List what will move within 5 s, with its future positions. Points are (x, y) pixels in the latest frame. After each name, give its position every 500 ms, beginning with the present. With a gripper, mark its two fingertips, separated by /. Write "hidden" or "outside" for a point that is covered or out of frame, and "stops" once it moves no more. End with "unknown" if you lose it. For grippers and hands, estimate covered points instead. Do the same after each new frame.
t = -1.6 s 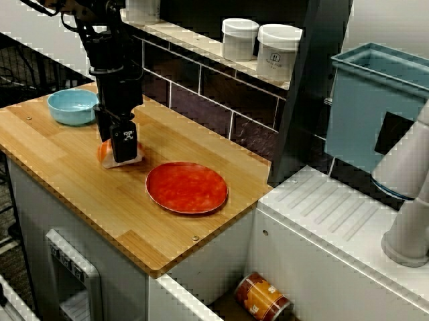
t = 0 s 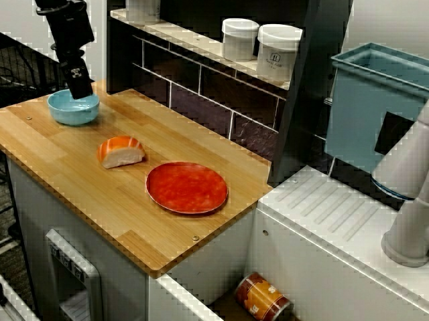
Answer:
light blue bowl: (74, 107) (74, 107) (74, 107) (72, 107) (62, 108) (77, 109) (95, 108) (124, 112) (144, 124) (150, 140) (148, 149)
black robot gripper: (72, 83)/(82, 97) (68, 94)/(75, 108) (63, 105)/(68, 119) (63, 113)/(66, 126) (65, 115)/(66, 120) (78, 115)/(79, 121) (94, 114)/(92, 120) (116, 117)/(113, 122) (132, 128)/(128, 133) (138, 143)/(134, 148) (138, 150)/(134, 156)

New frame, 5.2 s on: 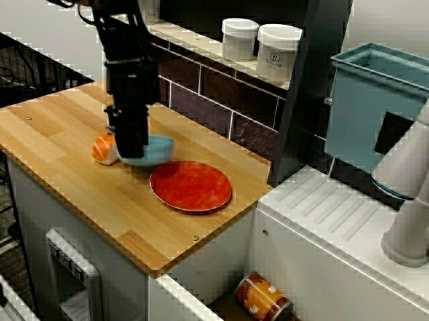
light blue bowl: (145, 150) (124, 118) (92, 99) (71, 100) (70, 105) stops
salmon sushi toy: (110, 147) (102, 142) (101, 141) (101, 141) (101, 141) (101, 141) (101, 141) (101, 141) (101, 141) (118, 150) (136, 159)
black robot gripper: (135, 152)/(131, 157) (113, 117)/(109, 123) (85, 101)/(81, 105) (67, 105)/(63, 109) (71, 102)/(64, 109) (80, 94)/(67, 105) (78, 97)/(60, 109) (72, 111)/(51, 122) (84, 125)/(62, 137) (107, 137)/(88, 151) (130, 148)/(113, 165)

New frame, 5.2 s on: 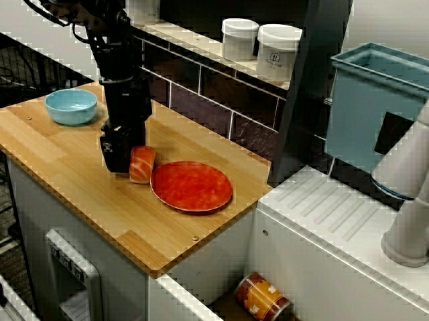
black robot gripper: (136, 155)/(119, 172) (127, 147)/(110, 160) (123, 130)/(105, 141) (132, 125)/(112, 128) (142, 119)/(118, 115) (150, 124)/(120, 121) (159, 137)/(126, 136) (166, 141)/(132, 139) (160, 152)/(127, 149) (159, 167)/(123, 161) (156, 178)/(125, 173)

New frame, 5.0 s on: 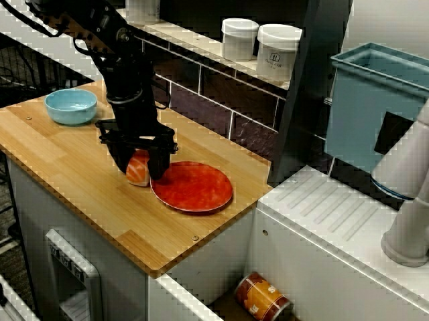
salmon sushi toy: (140, 167) (135, 138) (132, 108) (129, 108) (126, 114) (124, 121) (121, 129) (120, 133) (121, 132) (121, 131) (123, 129)
black robot gripper: (156, 178)/(125, 173) (147, 149)/(120, 141) (140, 120)/(118, 108) (134, 119)/(117, 105) (129, 124)/(116, 109) (126, 130)/(115, 114) (126, 134)/(114, 117) (122, 135)/(112, 119) stops

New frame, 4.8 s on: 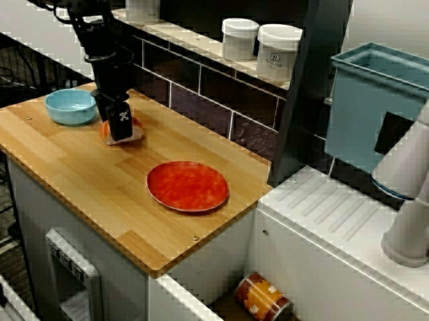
salmon sushi toy: (122, 130) (124, 126) (127, 122) (144, 131) (164, 159) (175, 179) (178, 183) stops
black robot gripper: (122, 139)/(111, 122) (122, 134)/(114, 119) (122, 130)/(118, 115) (137, 143)/(136, 127) (156, 173)/(159, 156) (161, 189)/(165, 168) (148, 174)/(151, 153) (119, 134)/(117, 116) (84, 119)/(84, 102) (65, 119)/(67, 101) (68, 128)/(69, 110)

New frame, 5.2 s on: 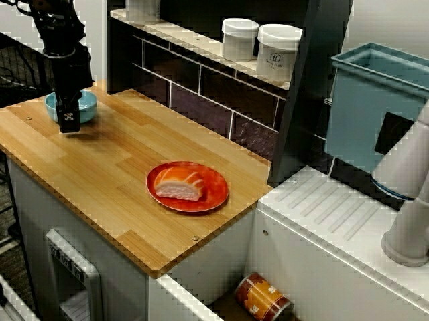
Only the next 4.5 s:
light blue bowl: (71, 107) (71, 118) (87, 138) (96, 148) (100, 152) (100, 152) (100, 151) (102, 149) (103, 147) (104, 146)
black robot gripper: (70, 132)/(70, 114) (73, 139)/(73, 132) (86, 161)/(87, 153) (93, 170)/(95, 160) (95, 173)/(99, 157) (95, 151)/(98, 134) (96, 139)/(98, 121) (100, 139)/(100, 123) (103, 139)/(103, 125) (106, 140)/(105, 127)

